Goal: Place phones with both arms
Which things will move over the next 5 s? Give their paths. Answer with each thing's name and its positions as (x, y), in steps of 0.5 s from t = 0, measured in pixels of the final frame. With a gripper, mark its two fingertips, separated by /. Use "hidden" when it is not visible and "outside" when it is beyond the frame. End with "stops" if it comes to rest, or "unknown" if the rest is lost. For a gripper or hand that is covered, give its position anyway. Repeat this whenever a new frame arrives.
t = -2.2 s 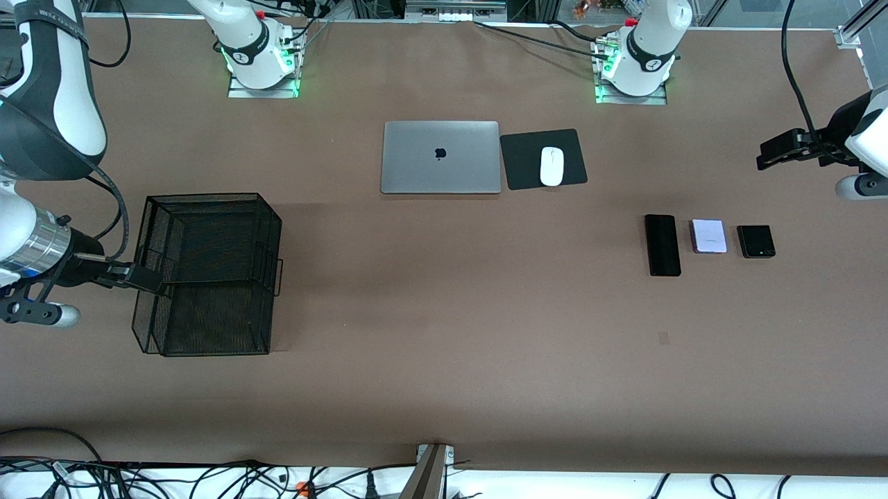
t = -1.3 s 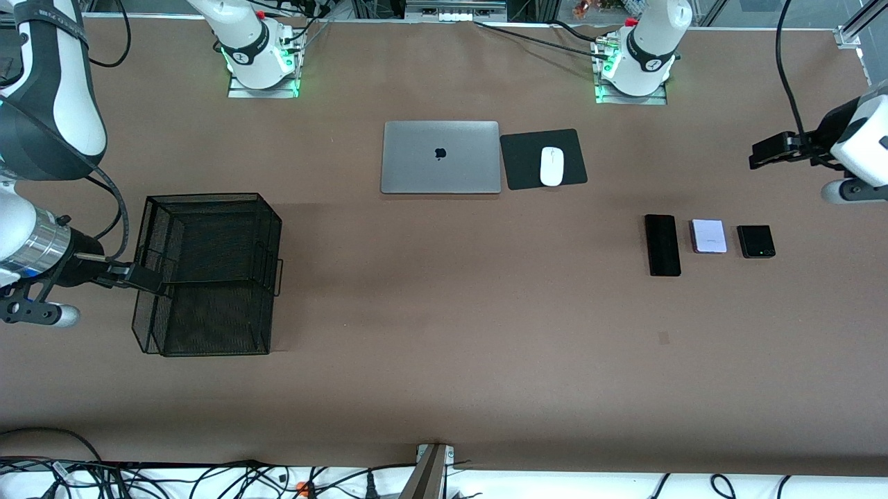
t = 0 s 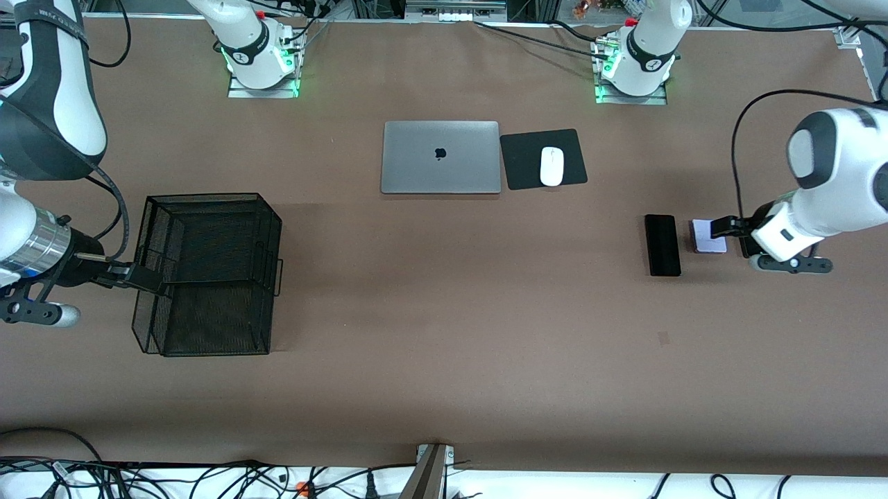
long black phone: (663, 245) (663, 245) (663, 245) (663, 245) (665, 245) (667, 245) (667, 245) (667, 245) (671, 246) (652, 253) (587, 259)
robot's left gripper: (713, 234)/(755, 236) (683, 240)/(720, 243) (650, 246)/(686, 251) (641, 248)/(676, 252) (649, 248)/(684, 252) (651, 248)/(685, 251) (650, 250)/(682, 252) (652, 250)/(681, 252) (653, 251)/(682, 252) (652, 259)/(683, 259) (563, 271)/(593, 268)

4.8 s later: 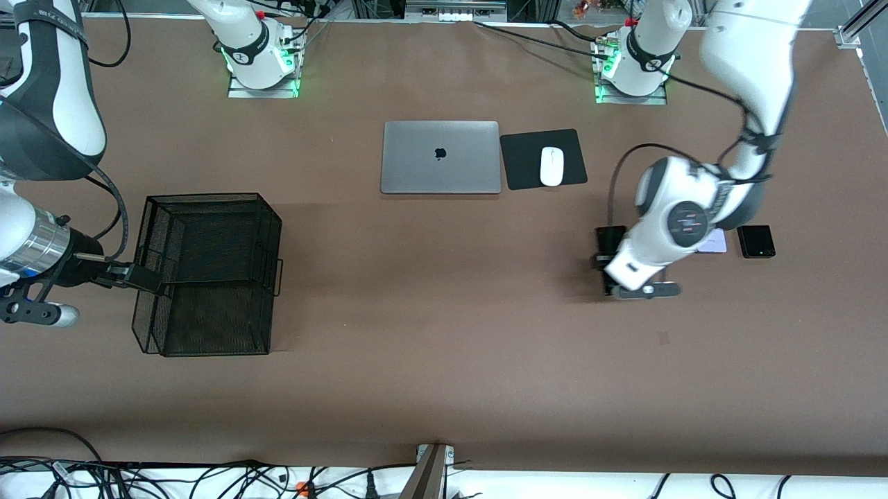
long black phone: (613, 261) (540, 256) (467, 251) (408, 248) stops
robot's left gripper: (598, 267)/(629, 265) (507, 276)/(537, 272) (430, 258)/(460, 258) (393, 250)/(422, 254) (392, 252)/(423, 255) (392, 261)/(428, 262) (447, 283)/(487, 276) (545, 288)/(587, 284) (646, 282)/(688, 285) (702, 274)/(744, 282) (695, 257)/(733, 262)
robot's right gripper: (115, 284)/(161, 291) (115, 284)/(161, 292) (114, 284)/(160, 291) (114, 284)/(160, 291) (114, 284)/(160, 291) (113, 284)/(160, 291) (120, 272)/(166, 279) (208, 264)/(255, 269) (349, 259)/(391, 261) (377, 253)/(414, 254) (388, 254)/(424, 253)

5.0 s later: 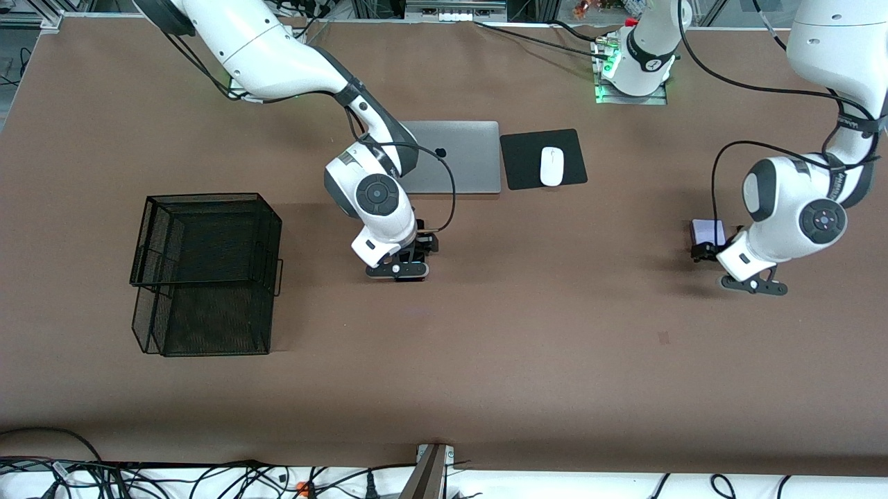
long black phone: (409, 249) (409, 249) (409, 249) (379, 270) hidden (169, 262) (174, 249) stops
lavender folded phone: (709, 236) (709, 236) (709, 236) (709, 236) (708, 236) (708, 236) (706, 239) (693, 258) (638, 270) hidden hidden
robot's left gripper: (696, 259)/(734, 264) (700, 243)/(738, 247) (704, 240)/(741, 243) (696, 236)/(732, 239) (688, 232)/(723, 235) (687, 233)/(720, 236) (688, 234)/(719, 236) (681, 253)/(712, 254) (624, 271)/(656, 268) (525, 269)/(556, 265) (448, 259)/(480, 258)
robot's right gripper: (389, 254)/(425, 253) (392, 254)/(427, 252) (395, 256)/(424, 253) (370, 272)/(401, 274) (230, 279)/(269, 281) (146, 257)/(182, 256) (161, 245)/(194, 244) (160, 246)/(193, 245) (154, 251)/(192, 250) (127, 262)/(172, 261) (120, 262)/(166, 260)

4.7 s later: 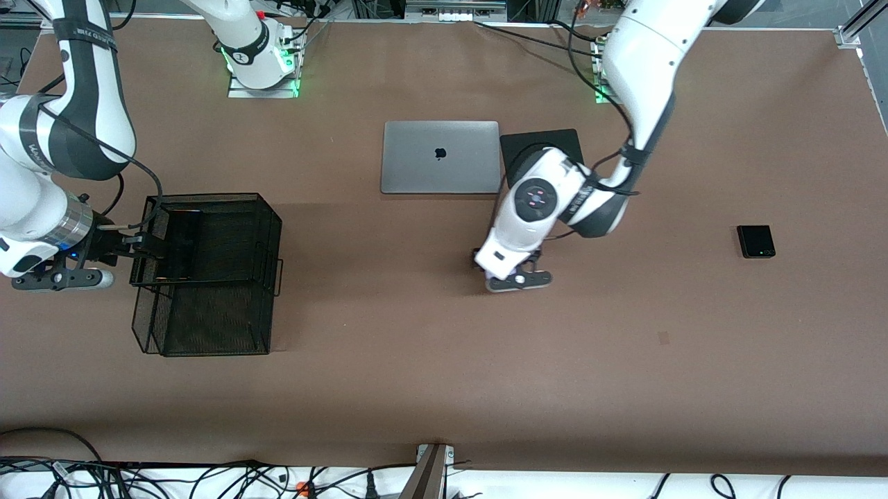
robot's left gripper: (482, 267)/(514, 263) (419, 254)/(451, 255) (401, 264)/(432, 264) (405, 271)/(436, 268) (403, 274)/(439, 269) (454, 286)/(493, 276) (540, 282)/(579, 278) (620, 273)/(661, 277) (689, 271)/(731, 281) (723, 262)/(764, 270) (746, 247)/(786, 250)
robot's right gripper: (118, 262)/(164, 260) (121, 261)/(167, 259) (124, 260)/(169, 259) (129, 261)/(174, 259) (144, 261)/(188, 259) (186, 260)/(230, 256) (308, 262)/(351, 254) (376, 280)/(416, 273) (392, 292)/(429, 288) (406, 283)/(443, 280) (409, 282)/(444, 276)

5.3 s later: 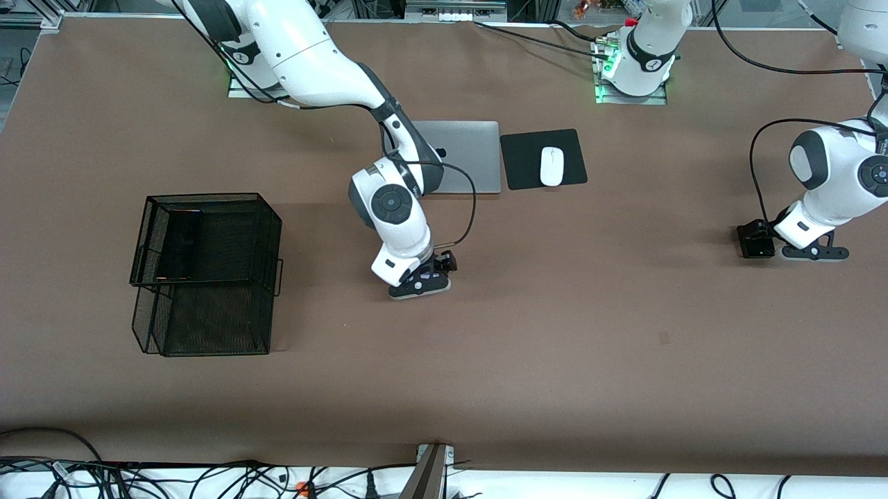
lavender folded phone: hidden hidden hidden hidden hidden hidden hidden (255, 297) (189, 317) (194, 327) (202, 320)
black folded phone: (756, 241) (756, 241) (756, 241) (756, 241) (756, 241) (756, 241) (758, 244) (751, 253) (727, 268) (648, 283) (576, 288)
robot's left gripper: (747, 240)/(785, 241) (742, 240)/(777, 238) (740, 242)/(774, 239) (739, 243)/(773, 239) (739, 243)/(773, 239) (738, 244)/(772, 240) (742, 245)/(770, 242) (737, 255)/(765, 250) (717, 272)/(746, 264) (634, 286)/(664, 280) (557, 291)/(586, 284)
robot's right gripper: (409, 282)/(445, 275) (409, 283)/(444, 274) (407, 285)/(442, 275) (406, 285)/(440, 275) (404, 285)/(438, 274) (406, 286)/(436, 277) (352, 305)/(388, 300) (233, 303)/(275, 300) (167, 324)/(208, 321) (176, 333)/(212, 334) (186, 324)/(220, 326)

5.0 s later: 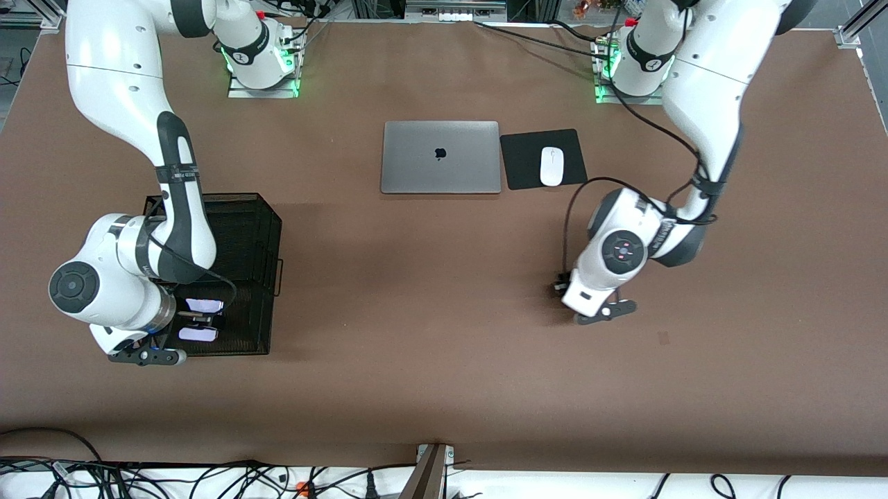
black folded phone: (576, 288) hidden hidden hidden hidden hidden (418, 261) stops
robot's left gripper: (562, 292)/(591, 284) (488, 277)/(518, 271) (423, 256)/(453, 256) (402, 262)/(432, 263) (400, 262)/(432, 261) (403, 277)/(440, 274) (496, 306)/(536, 297) (606, 311)/(648, 302) (720, 272)/(771, 263) (737, 224)/(792, 217) (732, 179)/(787, 179)
robot's right gripper: (186, 325)/(219, 327) (186, 323)/(221, 326) (181, 329)/(220, 332) (171, 349)/(213, 350) (186, 318)/(230, 319) (245, 293)/(288, 297) (313, 282)/(356, 285) (400, 269)/(439, 271) (402, 266)/(438, 267) stops

